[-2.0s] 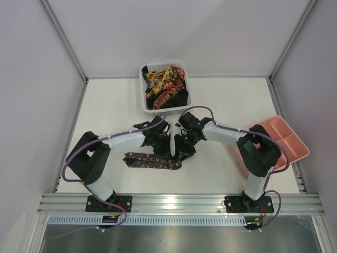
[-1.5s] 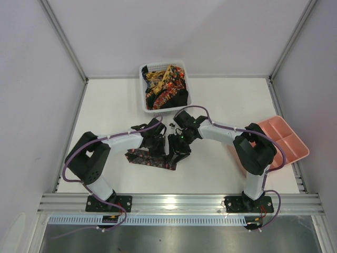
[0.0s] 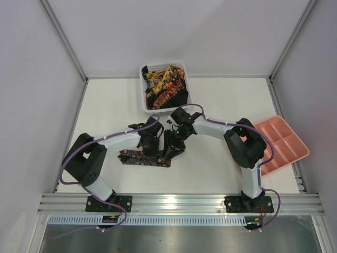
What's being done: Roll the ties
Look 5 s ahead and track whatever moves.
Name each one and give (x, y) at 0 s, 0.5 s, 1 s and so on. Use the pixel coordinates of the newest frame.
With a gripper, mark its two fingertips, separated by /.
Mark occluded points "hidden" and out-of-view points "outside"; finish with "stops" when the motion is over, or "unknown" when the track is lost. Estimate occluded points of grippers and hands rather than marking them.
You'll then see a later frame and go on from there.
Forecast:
dark floral tie: (145, 158) (146, 158) (147, 158) (147, 157) (147, 157) (151, 158) (154, 160) stops

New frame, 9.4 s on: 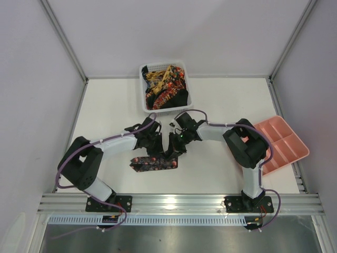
robot's right gripper: (166, 159)/(166, 159) (171, 140)/(177, 140) (179, 156)/(187, 143) (172, 158)/(173, 142) (171, 164)/(171, 147) (173, 165)/(173, 149) (172, 166)/(173, 150) (172, 162)/(172, 154) (171, 164)/(172, 153) (170, 162)/(171, 155) (172, 162)/(172, 157)

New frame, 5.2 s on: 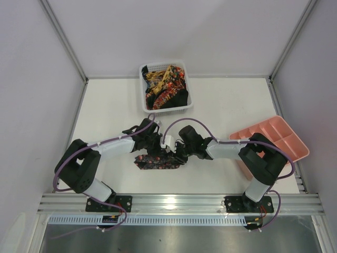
dark floral tie: (158, 161) (159, 163) (160, 163) (161, 164) (163, 164) (164, 165) (163, 165) (164, 165) (168, 170) stops
robot's left gripper: (166, 156)/(167, 156) (167, 157)/(168, 157) (167, 158)/(168, 158) (168, 159)/(169, 159) (170, 159)/(170, 159) (170, 161)/(171, 161) (171, 161)/(171, 161) (174, 161)/(175, 161) (175, 164)/(175, 164) (169, 168)/(169, 168) (167, 170)/(167, 170)
robot's right gripper: (172, 162)/(172, 157) (173, 162)/(173, 159) (171, 168)/(174, 152) (176, 159)/(183, 145) (181, 152)/(192, 153) (182, 159)/(191, 162) (177, 163)/(183, 164) (177, 161)/(182, 162) (181, 165)/(187, 165) (183, 168)/(188, 167) (181, 166)/(186, 166)

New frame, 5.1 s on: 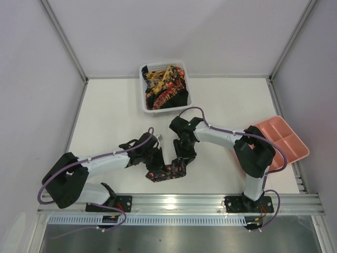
dark floral tie: (167, 172) (170, 171) (172, 169) (172, 169) (173, 169) (173, 168) (173, 168) (173, 167) (172, 167) (171, 166) (170, 165)
robot's left gripper: (167, 171)/(167, 171) (169, 174)/(169, 174) (167, 171)/(167, 171) (170, 165)/(170, 165) (178, 169)/(178, 169) (179, 168)/(179, 168) (180, 168)/(180, 168) (179, 168)/(179, 168) (179, 168)/(179, 168) (177, 166)/(177, 166) (173, 164)/(173, 164)

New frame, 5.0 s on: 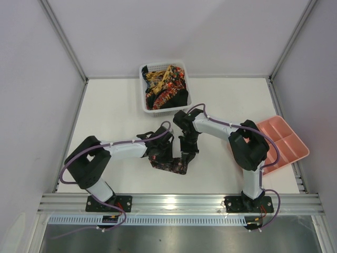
robot's left gripper: (173, 164)/(173, 164) (168, 163)/(168, 163) (175, 160)/(175, 160) (173, 159)/(173, 159) (169, 161)/(169, 161) (165, 163)/(165, 163) (157, 163)/(157, 163) (156, 160)/(156, 160) (159, 164)/(159, 164) (161, 162)/(161, 162) (161, 156)/(161, 156)
robot's right gripper: (184, 164)/(186, 164) (184, 164)/(186, 164) (183, 162)/(185, 163) (177, 160)/(181, 161) (170, 160)/(175, 161) (165, 160)/(169, 161) (161, 159)/(165, 159) (157, 158)/(162, 159) (157, 156)/(164, 158) (160, 154)/(169, 156) (160, 152)/(168, 154)

